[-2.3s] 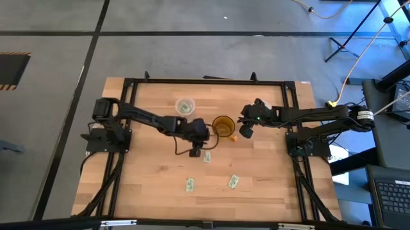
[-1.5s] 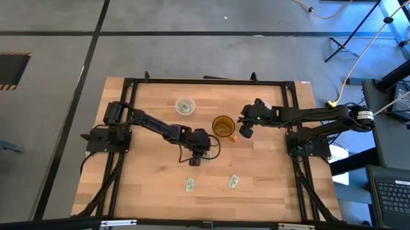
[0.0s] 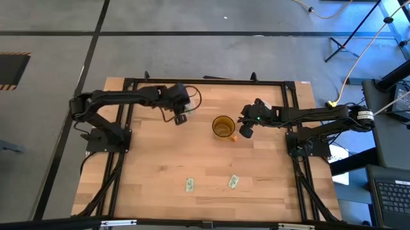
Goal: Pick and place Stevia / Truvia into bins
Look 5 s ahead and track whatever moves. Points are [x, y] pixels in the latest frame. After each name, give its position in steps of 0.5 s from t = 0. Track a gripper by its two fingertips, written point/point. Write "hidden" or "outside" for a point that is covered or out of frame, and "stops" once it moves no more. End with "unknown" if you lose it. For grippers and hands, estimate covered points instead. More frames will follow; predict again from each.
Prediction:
white and green sweetener packet: [190, 185] [190, 185] [190, 185] [190, 185] [190, 185] [190, 185] [190, 185] [189, 182] [188, 150] [187, 115] [187, 104]
robot's left gripper: [185, 108]/[185, 109] [183, 105]/[183, 105] [182, 100]/[183, 103] [192, 142]/[191, 145] [194, 170]/[193, 173] [193, 176]/[191, 179] [191, 179]/[190, 182] [191, 179]/[191, 179] [189, 152]/[189, 153] [184, 105]/[184, 105] [185, 104]/[185, 104]

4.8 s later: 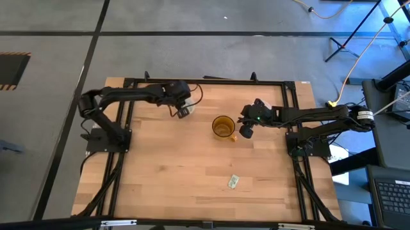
white and green sweetener packet: [233, 181] [233, 181] [233, 181] [233, 181] [233, 181] [233, 181] [234, 177] [237, 169] [258, 123] [259, 109] hidden
robot's left gripper: [184, 101]/[184, 101] [186, 103]/[187, 103] [183, 100]/[184, 103] [185, 105]/[186, 108] [180, 114]/[181, 117] stops
robot's right gripper: [239, 118]/[241, 114] [239, 119]/[241, 114] [237, 120]/[239, 116] [239, 155]/[237, 150] [236, 177]/[234, 172] [233, 180]/[231, 175] [232, 177]/[232, 177] [236, 168]/[236, 168] [259, 124]/[259, 124] [264, 110]/[264, 110] [262, 105]/[262, 105]

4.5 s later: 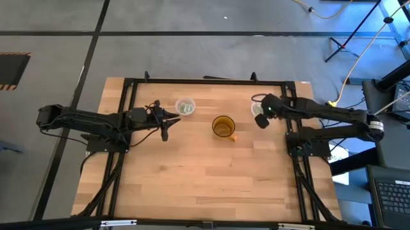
robot's left gripper: [180, 115]/[181, 119] [180, 115]/[181, 119] [180, 116]/[181, 119] [175, 114]/[176, 118] [164, 114]/[165, 118] [158, 112]/[159, 115] [158, 113]/[158, 116] [160, 115]/[161, 118] stops

